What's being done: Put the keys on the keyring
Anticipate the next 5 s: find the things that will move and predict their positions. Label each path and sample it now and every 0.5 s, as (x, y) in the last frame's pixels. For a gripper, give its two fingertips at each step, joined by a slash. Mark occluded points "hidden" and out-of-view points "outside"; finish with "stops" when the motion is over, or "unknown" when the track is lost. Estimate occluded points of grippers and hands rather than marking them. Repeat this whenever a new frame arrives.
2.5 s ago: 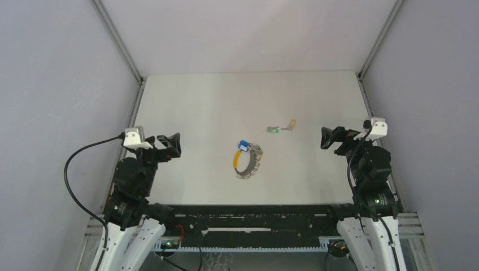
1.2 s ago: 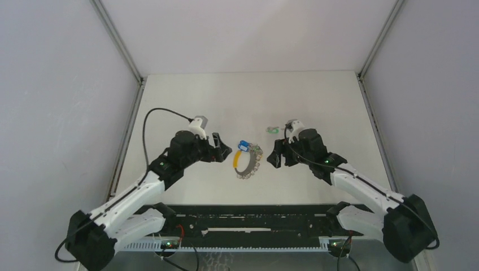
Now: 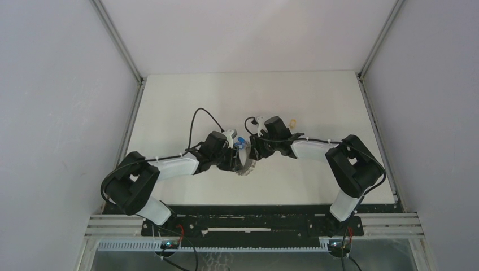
robot's left gripper: (236, 167)/(242, 168) (234, 167)/(241, 168) (234, 167)/(241, 168) (234, 167)/(242, 168) (225, 157)/(234, 157) (219, 147)/(229, 149) (233, 150)/(241, 154) (240, 147)/(246, 151) (238, 155)/(243, 159) (240, 155)/(244, 160) (245, 156)/(246, 158)
robot's right gripper: (250, 156)/(257, 152) (253, 157)/(259, 154) (250, 158)/(255, 158) (251, 156)/(252, 156) (249, 146)/(250, 146) (249, 145)/(249, 145) (247, 146)/(247, 146) (247, 145)/(247, 145) (249, 145)/(249, 145) (248, 147)/(248, 146) (248, 149)/(248, 149)

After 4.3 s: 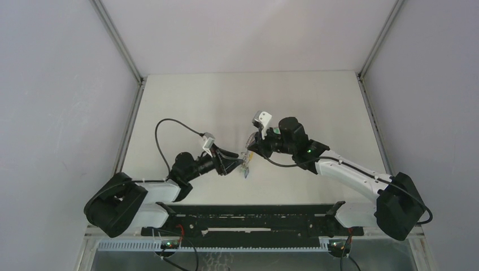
large metal keyring with coloured key tags: (248, 154) (247, 158) (244, 159) (243, 160) (238, 162) (233, 163) (232, 163) (232, 163) (233, 162) (238, 162) (245, 170)
robot's left gripper: (239, 155)/(243, 160) (244, 155)/(246, 158) (245, 158)/(245, 158) (240, 155)/(240, 155) (230, 155)/(230, 155) (225, 158)/(225, 158) (225, 157)/(225, 157) (225, 157)/(225, 157) (224, 157)/(224, 157) (219, 155)/(221, 152) (223, 154)/(230, 154)
robot's right gripper: (248, 147)/(249, 146) (248, 149)/(248, 148) (249, 151)/(249, 150) (251, 156)/(255, 147) (241, 166)/(244, 155) (232, 166)/(233, 161) (228, 168)/(229, 163) (224, 165)/(225, 161) (223, 162)/(224, 161) (235, 156)/(235, 155) (245, 160)/(245, 159)

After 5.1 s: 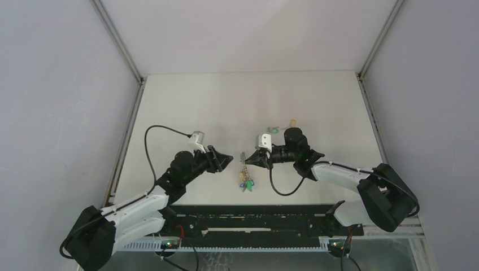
robot's left gripper: (225, 156)/(232, 157) (231, 152)/(238, 159) (229, 155)/(238, 164) (231, 158)/(240, 168) (233, 156)/(242, 166) (233, 153)/(242, 161) (234, 146)/(244, 154) (239, 157)/(243, 163) (239, 158)/(244, 169) (240, 162)/(243, 172) (244, 165)/(245, 171)

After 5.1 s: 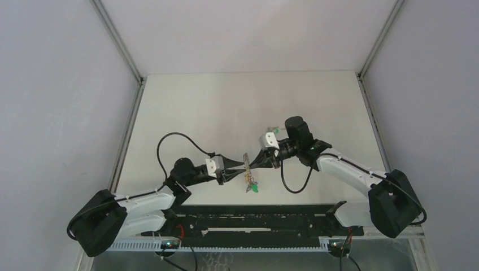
large metal keyring with coloured key tags: (249, 173) (251, 173) (250, 171) (251, 171) (249, 167) (249, 167) (249, 168) (250, 168) (246, 166) (237, 164) (233, 172)
robot's left gripper: (245, 164)/(246, 169) (247, 167)/(247, 167) (245, 162)/(245, 162) (238, 151)/(243, 156) (241, 155)/(245, 166) (245, 160)/(246, 166) (246, 161)/(247, 166) (248, 162)/(249, 164) (245, 161)/(245, 161) (236, 158)/(236, 158) (230, 164)/(230, 164)
robot's right gripper: (249, 166)/(249, 166) (249, 166)/(249, 166) (250, 166)/(250, 166) (250, 164)/(250, 164) (249, 160)/(249, 160) (249, 160)/(249, 159) (249, 160)/(249, 160) (249, 161)/(248, 161) (249, 161)/(249, 159) (246, 165)/(244, 156) (236, 166)/(235, 158)

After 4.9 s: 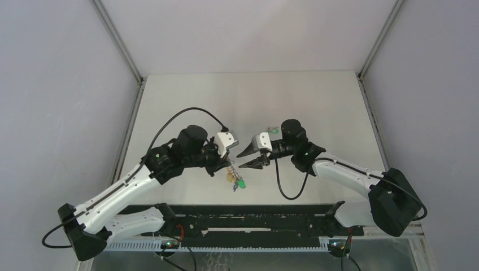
large metal keyring with coloured key tags: (233, 171) (235, 172) (235, 174) (238, 169) (241, 167) (242, 167) (242, 167) (242, 167) (230, 164) (235, 168) (236, 168)
robot's left gripper: (230, 164)/(230, 164) (230, 165)/(230, 165) (230, 166)/(231, 166) (228, 158)/(233, 168) (233, 153)/(239, 163) (239, 155)/(241, 160) (240, 158)/(241, 160) (240, 160)/(240, 160) (229, 158)/(229, 158) (230, 161)/(230, 161) (232, 162)/(232, 162)
robot's right gripper: (238, 166)/(236, 157) (232, 166)/(231, 161) (232, 165)/(232, 164) (239, 160)/(239, 159) (241, 158)/(241, 157) (242, 158)/(242, 157) (242, 158)/(242, 157) (242, 158)/(242, 157) (249, 156)/(250, 142) (243, 159)/(242, 149) (236, 162)/(235, 156)

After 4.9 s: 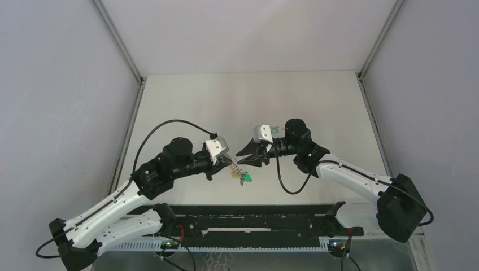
large metal keyring with coloured key tags: (237, 168) (234, 167) (234, 171) (236, 171) (237, 172) (237, 171) (233, 168) (228, 164) (221, 162) (217, 161) (217, 161)
robot's left gripper: (232, 162)/(232, 162) (231, 162)/(231, 162) (232, 164)/(232, 164) (232, 164)/(232, 164) (232, 163)/(233, 165) (233, 164)/(233, 164) (227, 161)/(227, 161) (221, 157)/(221, 157) (213, 156)/(213, 156) stops
robot's right gripper: (236, 162)/(236, 156) (235, 164)/(234, 159) (235, 164)/(234, 161) (235, 163)/(235, 163) (235, 163)/(235, 163) (235, 162)/(234, 162) (244, 154)/(244, 142) (251, 142)/(262, 122) (261, 126)/(276, 120) (282, 120)/(293, 120) (289, 121)/(295, 122)

